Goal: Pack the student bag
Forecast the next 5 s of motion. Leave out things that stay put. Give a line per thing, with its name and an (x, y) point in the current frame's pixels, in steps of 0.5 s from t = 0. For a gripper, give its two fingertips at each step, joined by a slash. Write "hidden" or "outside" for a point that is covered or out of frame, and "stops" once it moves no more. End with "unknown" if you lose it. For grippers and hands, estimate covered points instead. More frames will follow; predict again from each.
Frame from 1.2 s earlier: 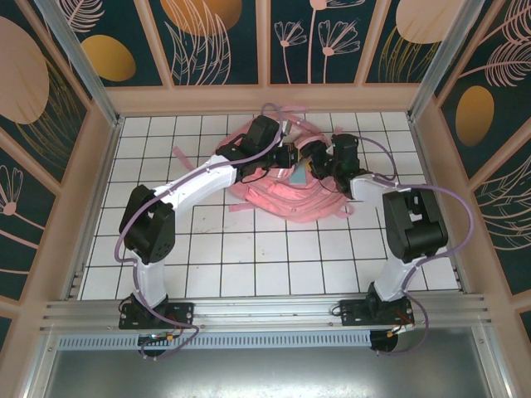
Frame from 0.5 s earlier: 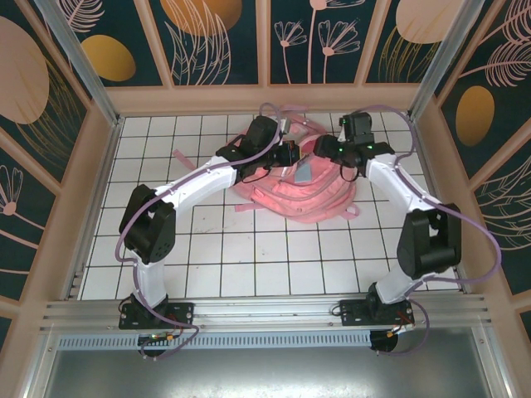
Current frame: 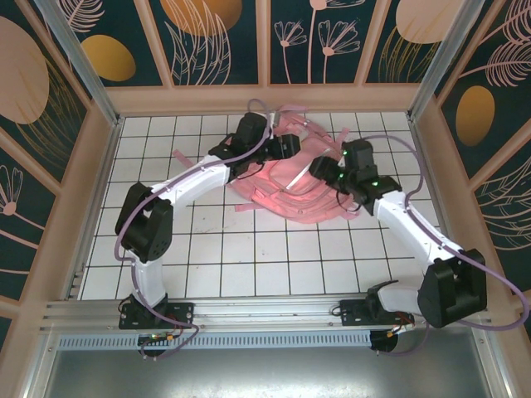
pink backpack: (291, 168) (291, 167) (291, 167) (291, 167) (293, 164) (287, 161) (278, 163) (273, 167) stops
robot's left gripper: (283, 145)/(298, 143) (231, 158)/(248, 153) (237, 173)/(249, 168) (239, 173)/(249, 169) (238, 170)/(247, 166) (231, 156)/(242, 150) (221, 168)/(233, 158) (234, 178)/(239, 172) (244, 180)/(245, 179) (239, 175)/(239, 175) (226, 148)/(234, 142)
robot's right gripper: (314, 167)/(329, 175) (272, 186)/(281, 191) (272, 192)/(283, 197) (278, 200)/(285, 203) (292, 201)/(293, 201) (313, 194)/(314, 194) (266, 186)/(266, 186) (246, 189)/(247, 189) (270, 197)/(270, 197) (312, 181)/(312, 181) (265, 193)/(265, 193)

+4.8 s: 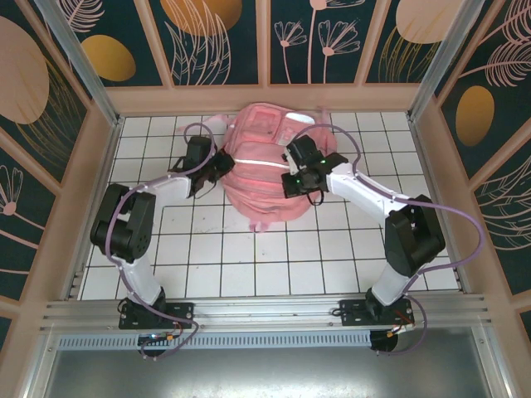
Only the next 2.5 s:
robot's left gripper: (231, 162)/(231, 162) (214, 148)/(234, 134) (226, 170)/(235, 159) (238, 172)/(239, 172) (239, 169)/(244, 164) (162, 153)/(190, 139)
robot's right gripper: (289, 189)/(289, 189) (248, 195)/(248, 195) (243, 191)/(243, 191) (268, 199)/(268, 199) (286, 178)/(294, 176) (351, 176)/(379, 181)

